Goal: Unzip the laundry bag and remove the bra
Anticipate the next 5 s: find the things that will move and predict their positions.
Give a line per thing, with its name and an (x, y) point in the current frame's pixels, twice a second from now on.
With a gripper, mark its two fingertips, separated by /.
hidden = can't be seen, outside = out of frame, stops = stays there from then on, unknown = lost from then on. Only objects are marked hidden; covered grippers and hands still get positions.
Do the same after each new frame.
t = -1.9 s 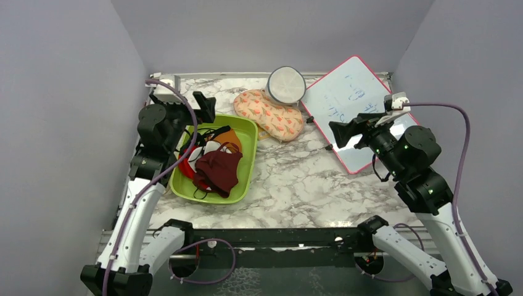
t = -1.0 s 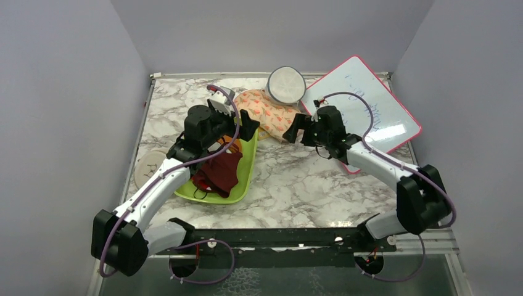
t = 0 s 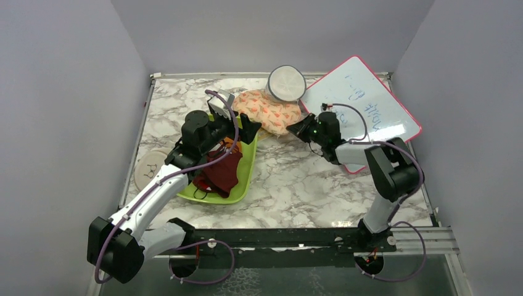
peach patterned laundry bag: (268, 112) (308, 119) (298, 146) (278, 179) (276, 183) (275, 181) (275, 175) (275, 167) stops
robot's left gripper: (239, 112)/(261, 123) (239, 112)/(262, 123) (263, 124)/(280, 143) (271, 137)/(287, 163) (299, 171)/(303, 199) (299, 189)/(300, 201) (298, 183)/(298, 185) (294, 166)/(295, 167) (293, 164)/(295, 165) (294, 163)/(296, 165) (296, 160)/(297, 162)
robot's right gripper: (287, 127)/(288, 128) (322, 118)/(322, 118) (309, 147)/(310, 147) (305, 169)/(306, 169) (312, 180)/(313, 180) (312, 180)/(313, 180) (312, 167)/(319, 168) (320, 151)/(329, 142) (308, 178)/(312, 167) (304, 168)/(308, 159) (305, 160)/(310, 153)

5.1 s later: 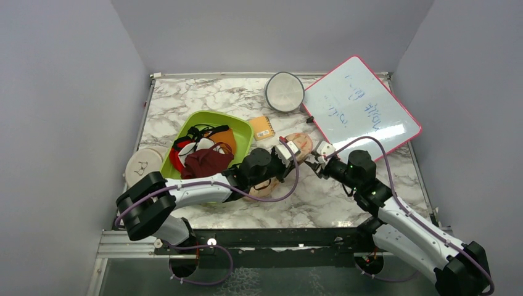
peach patterned laundry bag: (278, 166) (279, 166) (279, 166) (282, 169) (283, 174) (283, 177) (281, 177) stops
robot's left gripper: (297, 161)/(298, 163) (298, 162)/(299, 164) (299, 161)/(300, 163) (300, 163)/(301, 165) (305, 174)/(306, 179) (309, 168)/(321, 187) (317, 165)/(325, 171) (313, 164)/(323, 171) (311, 169)/(318, 174) (311, 168)/(312, 170) (307, 170)/(308, 172)
robot's right gripper: (305, 160)/(310, 153) (308, 156)/(310, 153) (311, 154)/(312, 153) (313, 153)/(313, 152) (319, 154)/(319, 153) (318, 160)/(318, 159) (318, 163)/(319, 162) (317, 164)/(318, 163) (316, 165)/(317, 164) (315, 163)/(315, 162) (308, 157)/(309, 156)

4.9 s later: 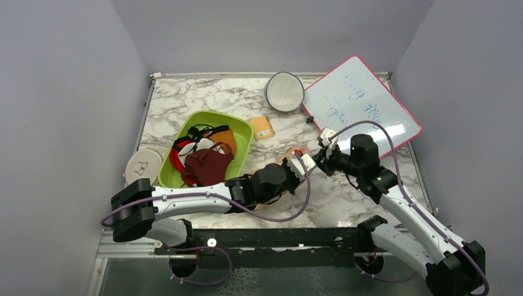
peach patterned laundry bag: (278, 176) (280, 169) (282, 162) (280, 162) (279, 162) (278, 161) (278, 163) (278, 164) (276, 164) (275, 162) (279, 162)
robot's left gripper: (307, 169)/(309, 171) (308, 167)/(309, 169) (304, 161)/(305, 163) (297, 171)/(299, 174) (306, 165)/(313, 174) (306, 164)/(308, 166) (298, 179)/(299, 181) (296, 191)/(297, 193) (293, 188)/(305, 206) (296, 171)/(312, 182) (297, 176)/(299, 178)
robot's right gripper: (310, 159)/(310, 158) (315, 150)/(316, 149) (322, 148)/(322, 147) (317, 160)/(317, 159) (316, 164)/(316, 163) (315, 164)/(315, 163) (311, 162)/(311, 161) (304, 162)/(304, 161) (304, 167)/(304, 166) stops

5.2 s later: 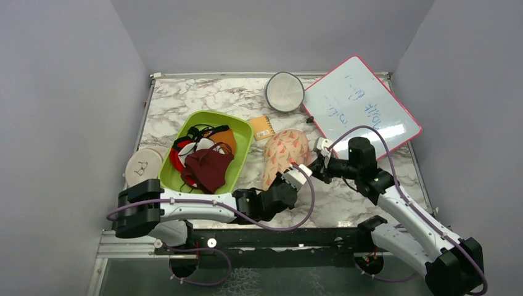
peach patterned laundry bag: (284, 162) (279, 163) (276, 164) (278, 167) (282, 171) (283, 172) (283, 172) (281, 175) (278, 180) (277, 182) (274, 184)
robot's left gripper: (291, 178)/(293, 180) (277, 186)/(279, 187) (269, 191)/(271, 192) (270, 182)/(288, 201) (279, 160)/(297, 171) (285, 161)/(301, 172) (287, 168)/(290, 170) (279, 171)/(280, 173) (284, 174)/(288, 180) (279, 166)/(298, 183) (292, 153)/(311, 165)
robot's right gripper: (303, 169)/(304, 169) (300, 162)/(301, 162) (299, 155)/(299, 154) (298, 158)/(299, 157) (299, 163)/(299, 162) (298, 164)/(299, 163) (299, 165)/(299, 164) (308, 153)/(309, 152) stops

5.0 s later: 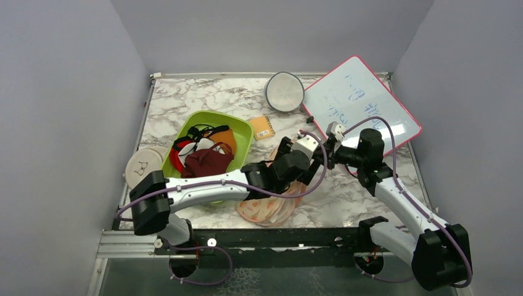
peach patterned laundry bag: (274, 184) (274, 184) (274, 183) (274, 181) (273, 177) (283, 184) (284, 190) (285, 194) (288, 189) (289, 186) (292, 187)
robot's left gripper: (292, 153)/(311, 165) (298, 154)/(303, 158) (297, 153)/(298, 155) (300, 153)/(301, 155) (298, 153)/(299, 155) (303, 151)/(304, 154) (310, 155)/(312, 156) (299, 156)/(320, 176) (288, 197)/(307, 217) (299, 198)/(305, 206) (298, 201)/(300, 204)
robot's right gripper: (306, 153)/(307, 153) (306, 154)/(306, 153) (303, 151)/(303, 150) (301, 147)/(302, 146) (299, 146)/(299, 145) (304, 144)/(308, 137) (346, 103)/(370, 104) (386, 92)/(416, 97) (345, 106)/(372, 103) (345, 114)/(372, 110) (344, 113)/(371, 109)

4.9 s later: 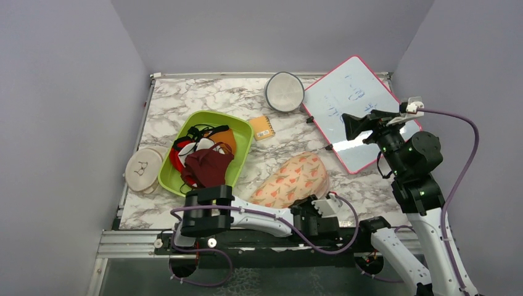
peach patterned laundry bag: (289, 186) (298, 188) (304, 191) (298, 187) (297, 191) (293, 190) (291, 188) (288, 185) (290, 184) (297, 185) (297, 185)
robot's left gripper: (297, 200)/(299, 203) (312, 202)/(314, 203) (313, 193)/(314, 195) (269, 167)/(272, 168) (243, 165)/(263, 171) (239, 156)/(266, 163) (271, 158)/(294, 165) (266, 161)/(289, 168) (280, 163)/(302, 169) (289, 165)/(310, 171) (274, 154)/(296, 163)

